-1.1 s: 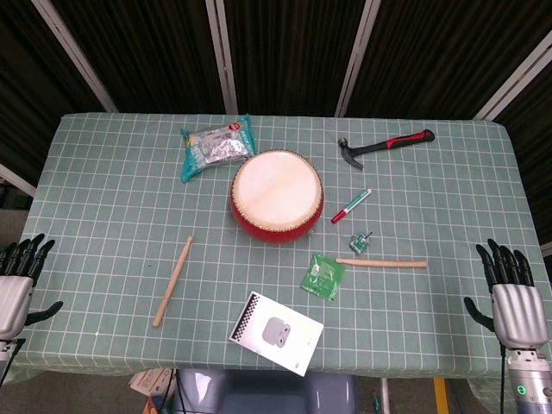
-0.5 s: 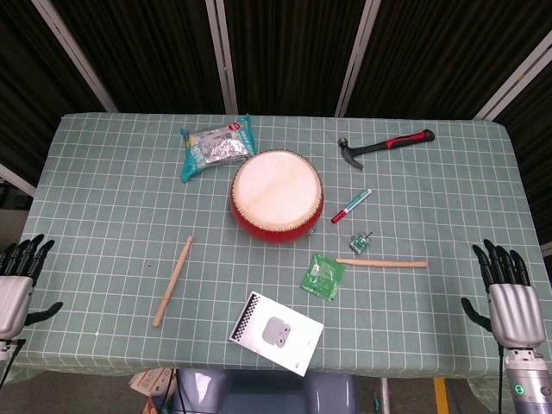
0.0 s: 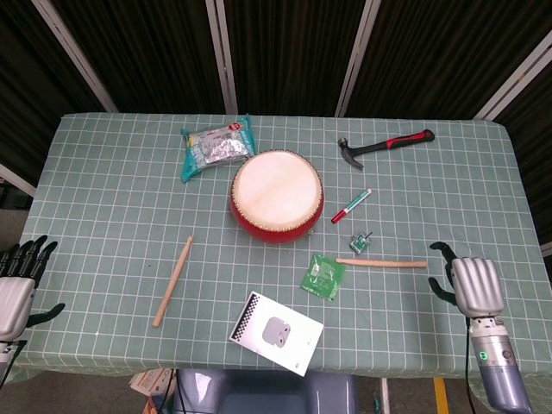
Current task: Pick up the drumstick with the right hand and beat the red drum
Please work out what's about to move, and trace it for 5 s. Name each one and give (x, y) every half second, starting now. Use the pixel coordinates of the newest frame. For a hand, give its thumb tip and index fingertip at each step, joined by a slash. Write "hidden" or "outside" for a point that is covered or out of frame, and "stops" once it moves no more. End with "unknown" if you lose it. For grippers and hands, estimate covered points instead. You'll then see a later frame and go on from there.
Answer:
wooden drumstick: (381, 263) (381, 263) (381, 263) (381, 263) (381, 263) (380, 262) (378, 257) (405, 216) (393, 196) (359, 172) (336, 165)
left robot hand: (64, 305)/(56, 243) (66, 307)/(60, 244) (67, 307)/(61, 245) (69, 308)/(63, 245) (70, 308)/(63, 246) (71, 309)/(64, 246) (74, 308)/(66, 245) (74, 309)/(66, 246) (75, 311)/(70, 247) (76, 313)/(72, 249) (78, 314)/(74, 250)
right robot hand: (431, 279)/(431, 247) (393, 270)/(395, 252) (390, 269)/(391, 254) (394, 268)/(395, 255) (400, 269)/(400, 259) (403, 268)/(404, 259) (403, 265)/(405, 257) (430, 231)/(435, 223) (418, 210)/(423, 202) (386, 186)/(391, 177) (360, 177)/(364, 168)

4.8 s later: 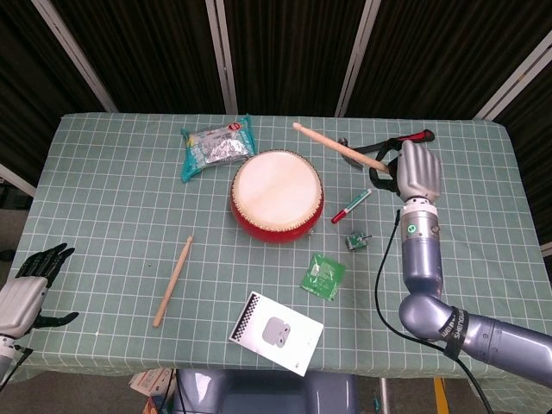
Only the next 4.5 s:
wooden drumstick: (348, 152) (317, 184) (312, 161) (335, 153) (331, 200) (360, 199) (394, 242) (391, 267) (390, 257) (390, 254)
right robot hand: (372, 169)/(378, 160) (343, 189)/(343, 180) (338, 172)/(340, 163) (357, 169)/(362, 161) (352, 200)/(351, 191) (387, 204)/(388, 195) (423, 251)/(425, 242) (421, 275)/(421, 265) (425, 273)/(422, 242) (444, 282)/(451, 236)

